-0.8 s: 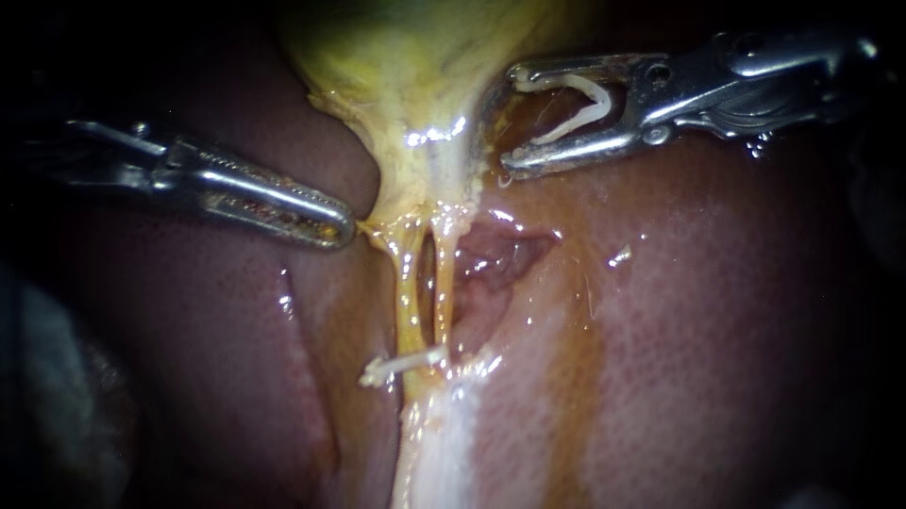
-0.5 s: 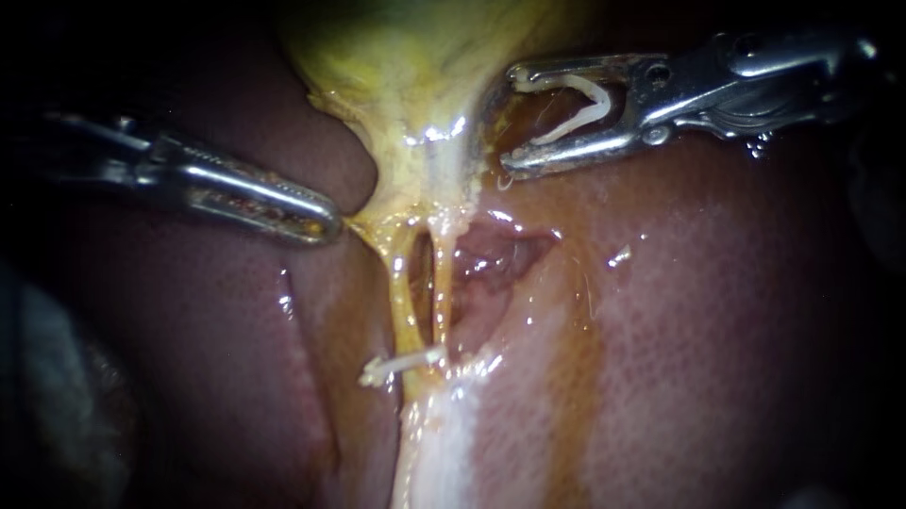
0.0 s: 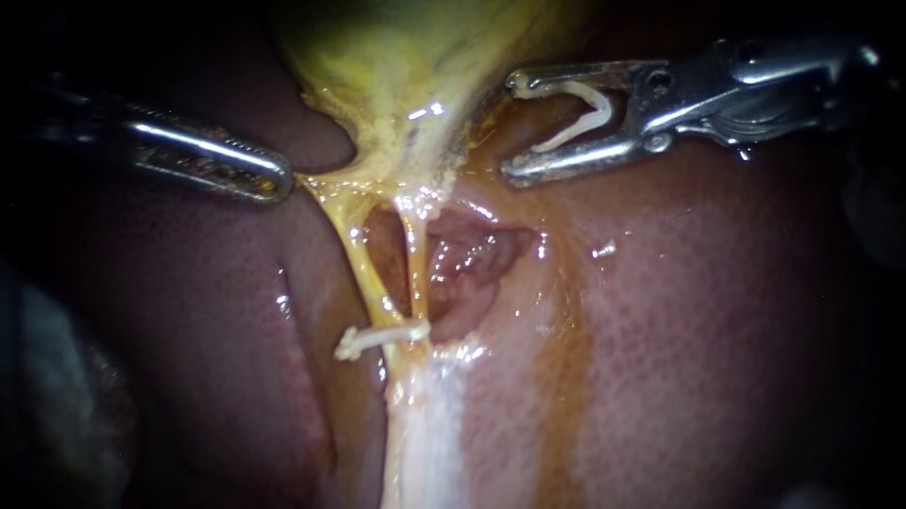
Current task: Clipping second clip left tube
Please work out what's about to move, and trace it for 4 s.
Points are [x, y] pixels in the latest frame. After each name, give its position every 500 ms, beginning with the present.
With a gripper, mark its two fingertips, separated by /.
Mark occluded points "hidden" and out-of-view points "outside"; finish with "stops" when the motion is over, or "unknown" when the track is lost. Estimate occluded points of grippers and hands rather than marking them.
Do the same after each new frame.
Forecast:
white surgical clip: [571, 116] [521, 228] [470, 314] [451, 318] [413, 318] [379, 335] [362, 362] [356, 368] [358, 357]
yellow cystic duct: [360, 263] [360, 263] [360, 263] [362, 264] [364, 266] [362, 271] [352, 282] stops
left gripper: [294, 175]/[290, 188] [294, 175]/[290, 188] [294, 175]/[290, 188] [296, 177]/[292, 190] [300, 180]/[296, 193] [302, 182]/[297, 195] [303, 189]/[299, 202] stops
right gripper: [508, 83]/[501, 173] [462, 192]/[443, 284] [412, 286]/[399, 369] [402, 293]/[387, 370] [373, 293]/[352, 366] [335, 310]/[315, 385] [308, 338]/[293, 418] [299, 356]/[288, 415] [298, 358]/[293, 386]

